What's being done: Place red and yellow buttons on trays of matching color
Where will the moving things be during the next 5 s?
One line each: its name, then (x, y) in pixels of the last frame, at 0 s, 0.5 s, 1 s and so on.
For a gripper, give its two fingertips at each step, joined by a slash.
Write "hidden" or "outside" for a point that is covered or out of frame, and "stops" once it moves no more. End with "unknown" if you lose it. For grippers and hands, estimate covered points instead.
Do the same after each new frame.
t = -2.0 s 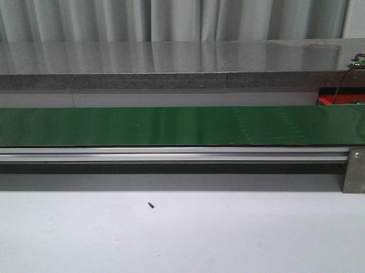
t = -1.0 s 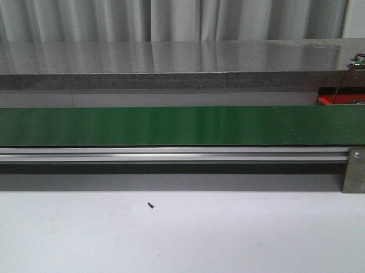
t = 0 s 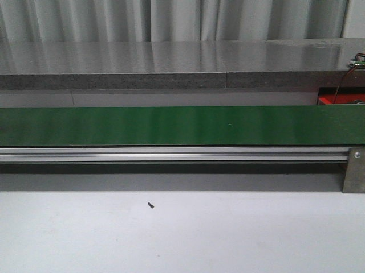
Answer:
yellow push button with yellow tab: hidden hidden (2, 107) (11, 106) (32, 105) (56, 105) (79, 105) (103, 104) (127, 104) (151, 104) (175, 104)

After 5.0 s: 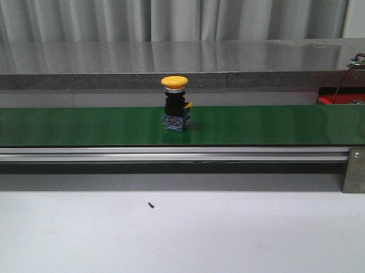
yellow push button with yellow tab: (176, 104) (199, 104) (226, 103) (251, 103) (276, 102) (302, 102) (328, 101) hidden hidden hidden hidden
yellow push button: hidden hidden (1, 114) (19, 110) (36, 106) (58, 104) (82, 104) (106, 104) (130, 104) (155, 103) (181, 103)
robot's right gripper: outside outside outside outside outside outside (339, 64)/outside (323, 104)/(351, 105) (338, 94)/(359, 95) outside outside

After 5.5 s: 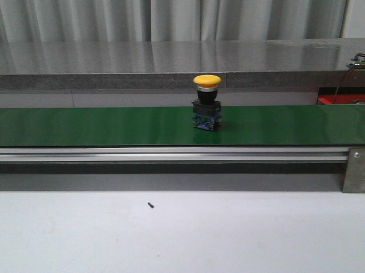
yellow push button: (207, 103) (232, 103) (257, 103) (283, 102) (311, 101) (339, 102) (355, 103) hidden hidden hidden hidden
robot's right gripper: outside outside outside outside (351, 68)/outside (321, 90)/(347, 86) (341, 109)/(358, 106) outside outside outside outside

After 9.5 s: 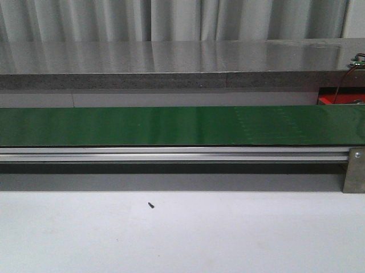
red push button: hidden hidden hidden hidden hidden hidden hidden (2, 112) (13, 110) (34, 109) (59, 108)

